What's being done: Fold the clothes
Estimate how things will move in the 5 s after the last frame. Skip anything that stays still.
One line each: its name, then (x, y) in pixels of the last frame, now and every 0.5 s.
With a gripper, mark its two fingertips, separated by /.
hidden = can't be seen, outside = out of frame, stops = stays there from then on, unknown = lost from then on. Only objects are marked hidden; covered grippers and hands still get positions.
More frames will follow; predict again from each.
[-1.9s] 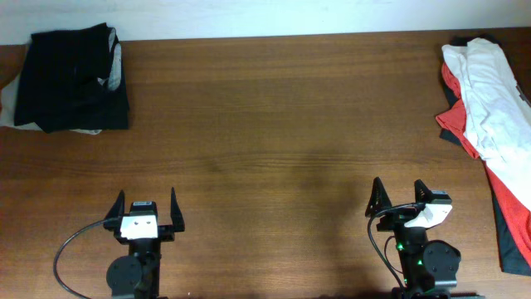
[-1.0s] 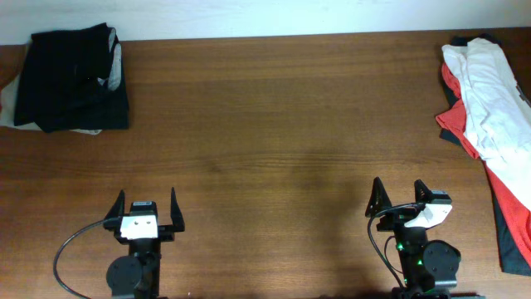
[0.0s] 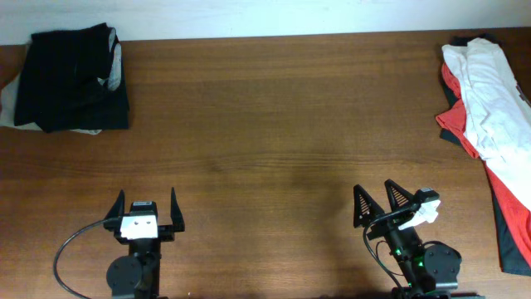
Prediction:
white printed T-shirt: (500, 120) (500, 120) (500, 120) (500, 120) (500, 120) (500, 120) (500, 120) (471, 129) (397, 149) (323, 170) (309, 174)
robot's right gripper: (357, 187)/(386, 181) (382, 152)/(417, 151) (480, 65)/(521, 86) (515, 130)/outside (512, 136)/outside (511, 140)/(527, 153) (520, 146)/(520, 146) (429, 78)/(429, 78) (215, 140)/(215, 140) (254, 129)/(293, 126) (328, 119)/(366, 129)

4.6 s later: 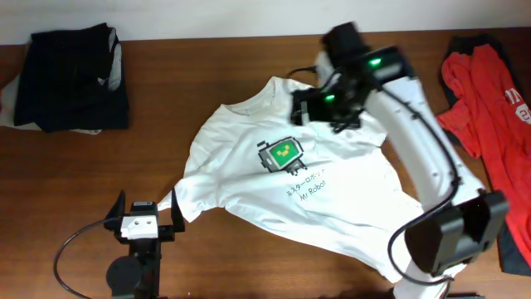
white printed T-shirt: (309, 174) (309, 174) (309, 174) (309, 174) (309, 174) (309, 174) (293, 176) (270, 178) (273, 175) (281, 169) (300, 137)
robot's left gripper: (125, 192)/(172, 189) (126, 191)/(173, 189) (155, 201)/(194, 199) (176, 208)/(215, 199) (167, 219)/(203, 201) (176, 215)/(202, 202) (181, 199)/(181, 199) (144, 200)/(144, 200) (145, 201)/(145, 201) (147, 201)/(147, 201) (191, 175)/(191, 175)
robot's right gripper: (288, 121)/(327, 124) (331, 127)/(367, 138) (368, 147)/(413, 165) (366, 189)/(407, 213) (366, 187)/(405, 213) (365, 193)/(404, 219) (359, 211)/(396, 236) (335, 220)/(373, 238) (338, 216)/(366, 233) (347, 207)/(348, 208) (383, 92)/(389, 97)

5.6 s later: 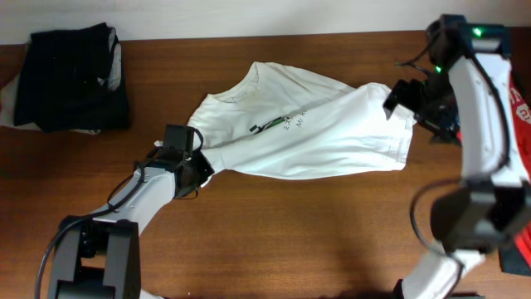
white printed T-shirt: (305, 128) (305, 129) (305, 129) (305, 130) (298, 134) (290, 137) (290, 137) (290, 137) (290, 139) (266, 168) (257, 177)
robot's left gripper: (201, 175)/(201, 175) (198, 182)/(198, 182) (198, 182)/(198, 182) (198, 182)/(198, 182) (188, 181)/(188, 181) (183, 179)/(183, 179) (184, 180)/(184, 180) (183, 180)/(183, 180) (183, 181)/(183, 181) (161, 168)/(161, 168) (55, 170)/(55, 170)
robot's right gripper: (390, 121)/(430, 144) (388, 202)/(416, 229) (374, 178)/(396, 198) (373, 161)/(389, 174) (389, 164)/(392, 167) (364, 182)/(375, 188) (359, 192)/(374, 201) (360, 194)/(371, 200) (366, 199)/(366, 200) (409, 181)/(409, 182) (518, 174)/(518, 174)

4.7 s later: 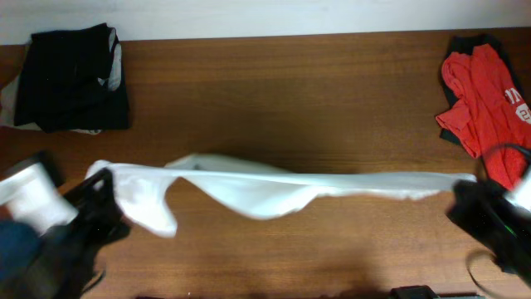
white printed T-shirt: (249, 188) (262, 170) (272, 156) (272, 156) (272, 156) (274, 156) (295, 152) (309, 149) (309, 149) (303, 149) (295, 150)
robot's left gripper: (111, 169)/(111, 169) (114, 70)/(114, 70) (162, 92)/(198, 82) (149, 117)/(190, 109) (152, 120)/(194, 111) (153, 120)/(194, 112) (153, 120)/(195, 112) (190, 145)/(212, 140) (207, 150)/(207, 150) (196, 161)/(196, 161) (164, 172)/(164, 172)
robot's right gripper: (458, 184)/(458, 185) (454, 82)/(454, 83) (394, 95)/(430, 112) (362, 137)/(362, 137) (347, 142)/(347, 142) (354, 144)/(354, 144) (391, 144)/(391, 144) (409, 119)/(426, 128) (389, 114)/(407, 122) (391, 116)/(409, 123) (386, 116)/(404, 123)

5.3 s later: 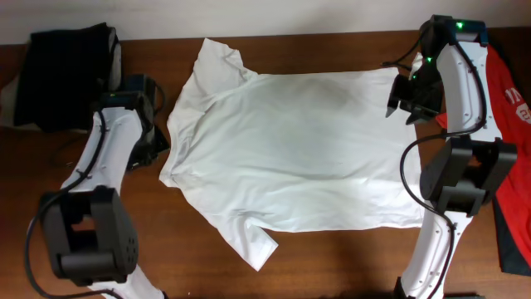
white printed T-shirt: (290, 151) (290, 151) (290, 151) (290, 151) (290, 151) (290, 151) (290, 151) (279, 150) stops
robot's left gripper: (145, 162)/(145, 162) (168, 151)/(188, 145) (183, 144)/(183, 144) (176, 147)/(176, 147) (160, 156)/(160, 156) (171, 135)/(171, 135) (185, 131)/(185, 131) (135, 133)/(165, 123) (133, 137)/(180, 124) (211, 253)/(254, 259) (226, 254)/(249, 254)
robot's right gripper: (386, 116)/(405, 123) (340, 125)/(376, 137) (353, 128)/(385, 136) (382, 146)/(393, 149) (391, 156)/(401, 159) (393, 155)/(403, 159) (394, 154)/(400, 156) (403, 151)/(413, 155) (414, 143)/(460, 167) (390, 168)/(433, 188) (390, 170)/(431, 193)

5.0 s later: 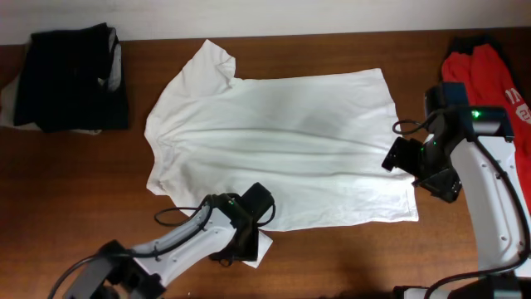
white printed T-shirt: (279, 150) (279, 150) (279, 150) (277, 147) (275, 141) (270, 129) (267, 123) (267, 123) (262, 125) (256, 126) (256, 126)
robot's left gripper: (226, 254)/(249, 254) (233, 258)/(233, 258) (233, 258)/(233, 258) (227, 264)/(227, 264) (207, 192)/(207, 192) (199, 155)/(199, 155) (182, 137)/(182, 137) (169, 145)/(206, 135) (207, 163)/(208, 163) (186, 141)/(191, 141) (199, 145)/(199, 145)
robot's right gripper: (390, 170)/(431, 193) (386, 209)/(411, 230) (398, 211)/(416, 230) (403, 220)/(403, 220) (405, 192)/(405, 192) (392, 141)/(392, 142) (390, 143)/(390, 143) (380, 132)/(404, 158) (365, 129)/(391, 154) (364, 150)/(385, 167) (344, 153)/(366, 166)

